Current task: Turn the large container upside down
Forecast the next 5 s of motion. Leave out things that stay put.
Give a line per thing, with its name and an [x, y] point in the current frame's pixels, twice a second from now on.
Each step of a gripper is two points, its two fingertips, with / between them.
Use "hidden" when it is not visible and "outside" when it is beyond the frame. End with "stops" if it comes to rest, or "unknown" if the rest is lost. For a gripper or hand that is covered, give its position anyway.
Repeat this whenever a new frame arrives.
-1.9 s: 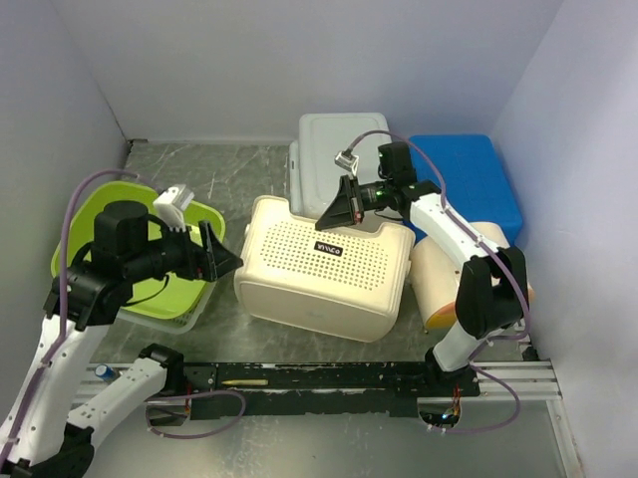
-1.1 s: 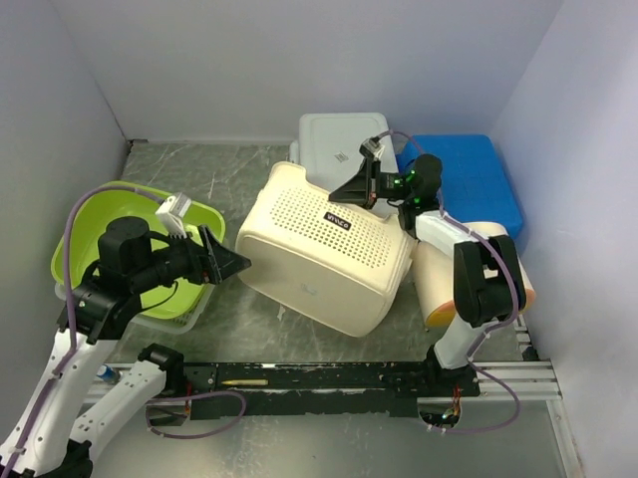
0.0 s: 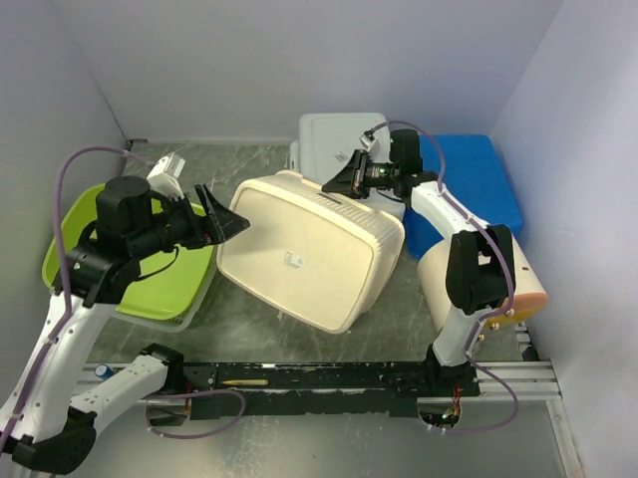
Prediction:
large cream plastic basket: [310, 250] [304, 258] [304, 258] [304, 258] [319, 271] [330, 295] [352, 287] stops
green plastic tub: [130, 251] [130, 251] [130, 251] [130, 251] [130, 251] [130, 251] [130, 251] [130, 251] [130, 251] [129, 249] [125, 236]
robot's left gripper: [223, 227]/[247, 222] [223, 225]/[250, 222] [226, 223]/[255, 224] [219, 197]/[247, 203] [244, 237]/[266, 243] [248, 276]/[271, 278] [262, 277]/[282, 279] [233, 212]/[265, 214] [150, 206]/[178, 187] [156, 208]/[171, 196] [160, 196]/[162, 195]
robot's right gripper: [323, 191]/[325, 193] [327, 195]/[350, 205] [368, 181]/[402, 189] [372, 226]/[401, 239] [373, 240]/[402, 257] [375, 237]/[405, 253] [374, 200]/[409, 210] [374, 191]/[408, 199] [359, 182]/[391, 189] [348, 188]/[378, 193] [347, 180]/[378, 184]

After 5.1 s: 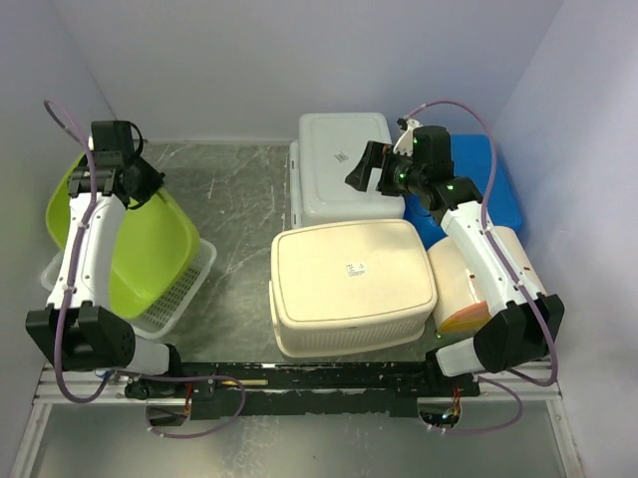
green plastic tub: [125, 234] [182, 153] [218, 130] [225, 154] [227, 185] [223, 186] [223, 190] [226, 186] [229, 174] [226, 188] [220, 192]
robot's left gripper: [161, 186]/[162, 185] [205, 124]/[206, 123] [225, 113]/[225, 112] [226, 149]/[225, 149] [217, 182]/[216, 178] [214, 197]/[211, 186] [219, 200]/[222, 179] [223, 208]/[230, 182] [221, 202]/[233, 175] [216, 227]/[233, 200] [193, 231]/[216, 207]

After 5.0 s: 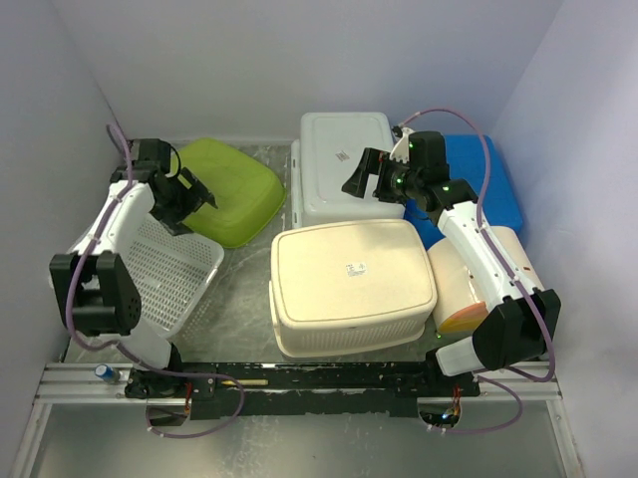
green plastic tub: [220, 192] [220, 192] [220, 192] [220, 191] [220, 190] [220, 190] [219, 188] [217, 184] [214, 177] stops
white perforated basket: [138, 271] [138, 273] [148, 271] [202, 245] [226, 230] [243, 240] [239, 239] [233, 237] [222, 219] [237, 227] [235, 264]
robot's left gripper: [192, 231]/[215, 207] [173, 251]/[193, 232] [200, 244]/[200, 244] [217, 222]/[218, 222] [227, 233]/[227, 232] [234, 248]/[235, 248] [230, 256]/[231, 256] [222, 256]/[222, 256] [206, 232]/[207, 232] [221, 232]/[221, 232] [221, 255]/[222, 255]
robot's right gripper: [343, 188]/[373, 193] [343, 188]/[372, 192] [342, 189]/[372, 194] [338, 182]/[367, 185] [335, 176]/[363, 178] [266, 191]/[287, 189] [242, 207]/[262, 209] [223, 217]/[227, 217] [246, 201]/[262, 197] [320, 189]/[341, 191] [320, 187]/[341, 188]

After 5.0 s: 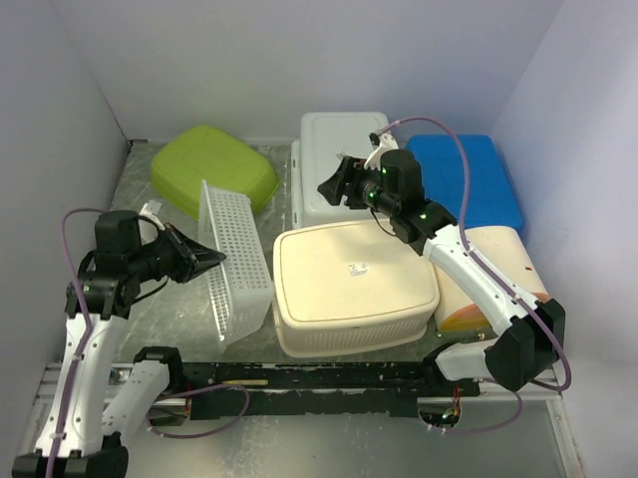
white perforated basket: [235, 264] [228, 260] [211, 267] [195, 275] [189, 278] [187, 278] [187, 278] [183, 276] [178, 269] [178, 267] [183, 279]
robot's left gripper: [222, 256]/[222, 256] [217, 249]/[217, 249] [197, 262]/[197, 262] [175, 283]/[175, 283] [170, 290]/[170, 290] [170, 290]/[170, 289] [170, 290]/[170, 290] [169, 292]/[168, 291] [170, 306]/[170, 306] [162, 322]/[164, 296] [145, 313]/[146, 279]
robot's right gripper: [321, 187]/[342, 188] [322, 190]/[343, 190] [327, 190]/[348, 190] [321, 193]/[340, 194] [241, 241]/[261, 230] [207, 294]/[234, 260] [186, 341]/[208, 308] [198, 321]/[199, 319] [210, 315]/[211, 313] [203, 317]/[204, 315] [199, 354]/[213, 317]

